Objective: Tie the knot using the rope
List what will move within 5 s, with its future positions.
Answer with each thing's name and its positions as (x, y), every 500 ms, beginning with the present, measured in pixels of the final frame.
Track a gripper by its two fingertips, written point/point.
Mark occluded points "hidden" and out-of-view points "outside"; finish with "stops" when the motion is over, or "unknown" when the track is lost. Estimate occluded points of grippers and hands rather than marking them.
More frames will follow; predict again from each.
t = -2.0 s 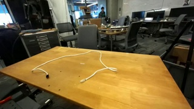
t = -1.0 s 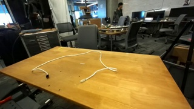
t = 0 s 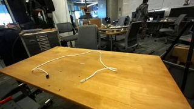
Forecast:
white rope: (79, 64) (79, 64) (79, 64) (79, 64) (79, 64) (79, 64) (79, 64) (79, 64) (80, 63) (82, 64) (88, 64)
gripper: (51, 23)/(40, 26) (43, 9)/(30, 10) (38, 15)/(23, 16) (29, 39)/(14, 41) (29, 56)/(13, 60) (35, 63)/(20, 68) (39, 62)/(25, 67) (46, 67)/(33, 72) (47, 70)/(39, 73) (49, 70)/(48, 70) (70, 62)/(69, 62)

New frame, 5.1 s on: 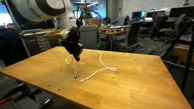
white rope: (89, 64) (97, 65) (99, 72) (99, 76) (99, 76) (99, 76) (100, 76) stops
gripper: (79, 61)/(78, 61) (108, 57)/(107, 57) (89, 64)/(84, 64) (74, 66)/(67, 64) (69, 74)/(65, 69) (75, 79)/(72, 73) (78, 89)/(78, 81) (87, 84)/(86, 81) (91, 80)/(91, 80) (82, 56)/(82, 56) (73, 50)/(72, 48)

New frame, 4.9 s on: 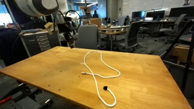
white rope: (101, 76) (101, 76) (101, 76) (101, 76) (101, 76) (99, 76) (92, 73) (86, 71) (82, 70) (85, 71) (87, 69)
gripper: (73, 48)/(71, 47) (81, 64)/(78, 60) (81, 73)/(79, 67) (81, 77)/(80, 71) (84, 75)/(84, 73) (81, 70)/(81, 70) (60, 53)/(60, 52) (26, 45)/(26, 44) (44, 49)/(43, 48) (69, 53)/(69, 52) (78, 48)/(77, 48)

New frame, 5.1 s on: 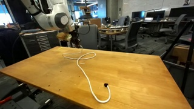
white rope: (87, 69) (90, 70) (90, 71) stops
gripper: (79, 48)/(78, 48) (87, 50)/(87, 50) (89, 51)/(85, 50) (95, 53)/(88, 51) (96, 58)/(90, 56) (95, 58)/(90, 55) (99, 53)/(93, 51) (100, 53)/(94, 51) (100, 57)/(94, 55) (100, 57)/(97, 56) (99, 58)/(99, 58)

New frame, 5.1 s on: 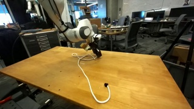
gripper: (99, 58)/(99, 58) (101, 56)/(101, 56) (102, 54)/(99, 52) (106, 52)/(99, 51) (97, 61)/(90, 60) (97, 58)/(90, 55) (103, 53)/(96, 51) (106, 53)/(98, 53) (105, 55)/(100, 56) (105, 55)/(96, 55) (101, 58)/(95, 58)

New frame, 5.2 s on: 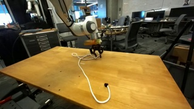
gripper: (101, 57)/(97, 58) (100, 58)/(99, 58) (102, 59)/(102, 59) (105, 60)/(104, 60) (108, 52)/(107, 52) (100, 44)/(99, 44) (88, 53)/(88, 53) (97, 53)/(93, 52) (100, 54)/(93, 52) (106, 47)/(98, 45) (111, 47)/(101, 47)

